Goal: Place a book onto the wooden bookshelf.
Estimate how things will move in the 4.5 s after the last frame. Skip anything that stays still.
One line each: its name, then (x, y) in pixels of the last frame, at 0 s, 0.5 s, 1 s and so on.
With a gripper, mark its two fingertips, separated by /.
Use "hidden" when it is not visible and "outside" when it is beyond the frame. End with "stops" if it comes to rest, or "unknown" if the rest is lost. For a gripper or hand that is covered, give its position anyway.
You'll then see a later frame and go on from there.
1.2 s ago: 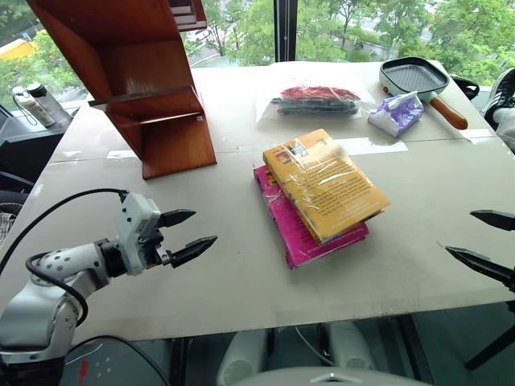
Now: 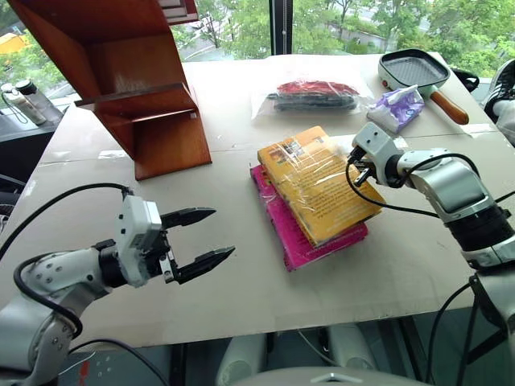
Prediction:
yellow book: (319, 182) (298, 189) (284, 194) (282, 194) (287, 194) (282, 145) (235, 48) (158, 41) (152, 75) (164, 80)
left gripper: (216, 211)/(235, 248) (205, 215)/(226, 247) (211, 217)/(223, 236) (244, 207)/(239, 218) (267, 192)/(262, 206) (262, 151)/(257, 158) (229, 53)/(225, 63) (176, 35)/(175, 47) (165, 61)/(167, 82) (193, 69)/(209, 99)
right gripper: (344, 164)/(346, 170) (327, 169)/(330, 174) (357, 173)/(353, 195) (409, 180)/(393, 229) (403, 191)/(383, 242) (401, 174)/(379, 224) (398, 134)/(376, 182) (389, 118)/(364, 163) (389, 121)/(362, 166) (421, 109)/(395, 156)

